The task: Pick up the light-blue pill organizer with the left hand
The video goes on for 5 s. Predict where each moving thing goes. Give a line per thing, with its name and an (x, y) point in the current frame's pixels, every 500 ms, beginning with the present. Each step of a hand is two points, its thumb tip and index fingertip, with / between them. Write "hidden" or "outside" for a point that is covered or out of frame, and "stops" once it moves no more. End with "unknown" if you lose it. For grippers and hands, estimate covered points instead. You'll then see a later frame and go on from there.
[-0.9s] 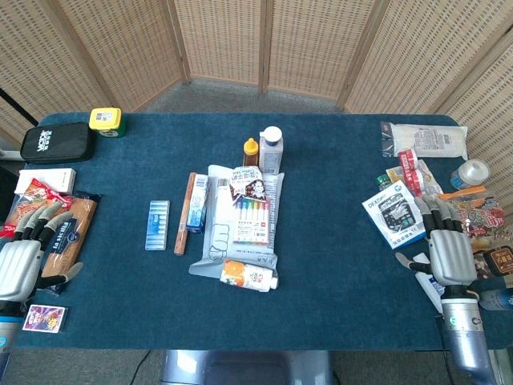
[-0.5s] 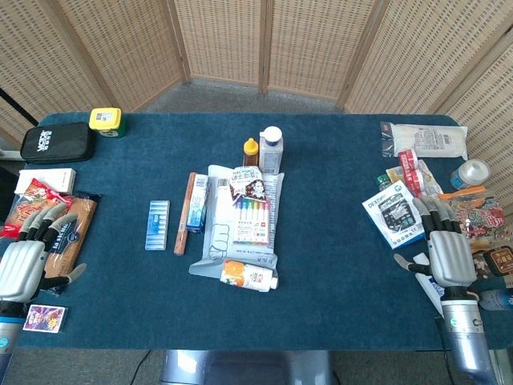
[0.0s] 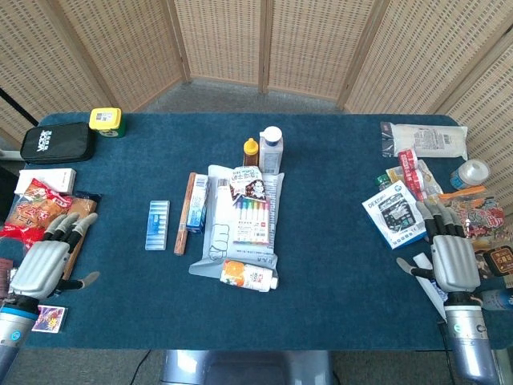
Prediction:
light-blue pill organizer: (158, 225) (158, 225) (158, 225) (158, 225) (157, 225) (154, 222) (147, 219) (147, 219) (147, 219) (149, 218) (141, 214)
left robot hand: (99, 274)/(96, 216) (131, 281)/(146, 233) (151, 276)/(166, 233) (157, 274)/(173, 235) (158, 276)/(174, 237) (147, 272)/(160, 232) (118, 251)/(122, 206) (126, 245)/(129, 198) (138, 238)/(138, 196) (146, 234)/(145, 204) (139, 229)/(137, 203)
right robot hand: (398, 260)/(418, 203) (407, 261)/(426, 204) (413, 262)/(434, 205) (418, 264)/(443, 207) (420, 265)/(446, 208) (420, 266)/(446, 209) (416, 267)/(442, 210) (420, 269)/(448, 213) (422, 271)/(453, 215) (426, 273)/(458, 217) (426, 272)/(458, 217)

